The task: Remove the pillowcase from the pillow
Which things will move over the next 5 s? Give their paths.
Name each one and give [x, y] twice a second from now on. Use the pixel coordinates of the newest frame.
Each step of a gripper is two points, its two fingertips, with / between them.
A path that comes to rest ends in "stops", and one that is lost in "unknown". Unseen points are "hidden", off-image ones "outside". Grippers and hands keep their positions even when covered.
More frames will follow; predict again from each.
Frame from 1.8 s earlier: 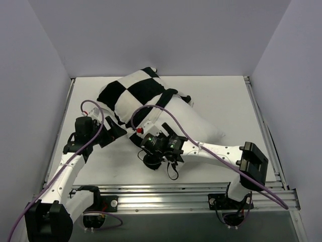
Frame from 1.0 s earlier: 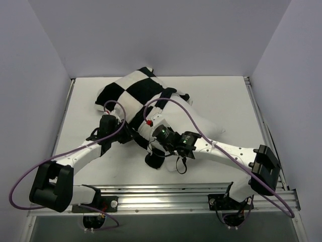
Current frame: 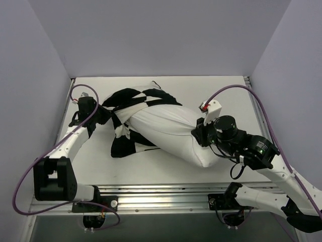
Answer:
white pillow: [169, 129] [165, 142] [165, 145] [165, 145] [163, 145] [163, 145] [173, 144] [176, 140] stops
black and white checkered pillowcase: [136, 115] [136, 114] [136, 113] [136, 113] [134, 114] [133, 113] [133, 125] [130, 128] [127, 128] [127, 124] [128, 124]
robot's left gripper: [112, 113]/[112, 113] [104, 118]/[111, 113] [134, 98]/[149, 103] [151, 97]/[163, 107] [164, 104]/[173, 116] [166, 111]/[170, 117] [156, 103]/[156, 103] [132, 93]/[132, 93] [129, 93]/[129, 93] [113, 87]/[129, 86] [116, 132]/[130, 130]
robot's right gripper: [193, 131]/[195, 130] [168, 161]/[177, 148] [180, 130]/[196, 125] [174, 139]/[185, 139] [175, 137]/[176, 137] [177, 137]/[178, 136] [184, 131]/[185, 131] [198, 128]/[199, 127] [196, 129]/[197, 129] [184, 129]/[202, 125] [166, 137]/[184, 127]

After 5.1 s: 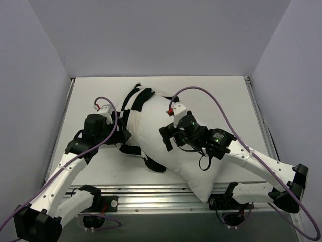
white pillow: [175, 139] [177, 138] [177, 137] [179, 137] [181, 137] [187, 139] [198, 122] [209, 105] [204, 129] stops
black and white checkered pillowcase: [128, 124] [129, 124] [129, 123] [130, 124] [130, 125] [129, 128] [124, 119] [119, 111] [120, 122] stops
robot's left gripper: [117, 135]/[131, 134] [123, 138]/[132, 136] [128, 137]/[128, 137] [121, 131]/[121, 131] [108, 119]/[108, 119] [103, 121]/[103, 121] [91, 104]/[91, 104] [86, 104]/[86, 104] [109, 144]/[118, 141] [89, 133]/[106, 127] [26, 135]/[50, 124]
robot's right gripper: [163, 140]/[181, 129] [148, 151]/[163, 135] [148, 151]/[161, 135] [165, 132]/[166, 131] [180, 124]/[181, 123] [194, 129]/[195, 129] [205, 112]/[207, 112] [213, 86]/[215, 86] [183, 115]/[189, 115] [185, 101]/[206, 101] [247, 98]/[275, 105]

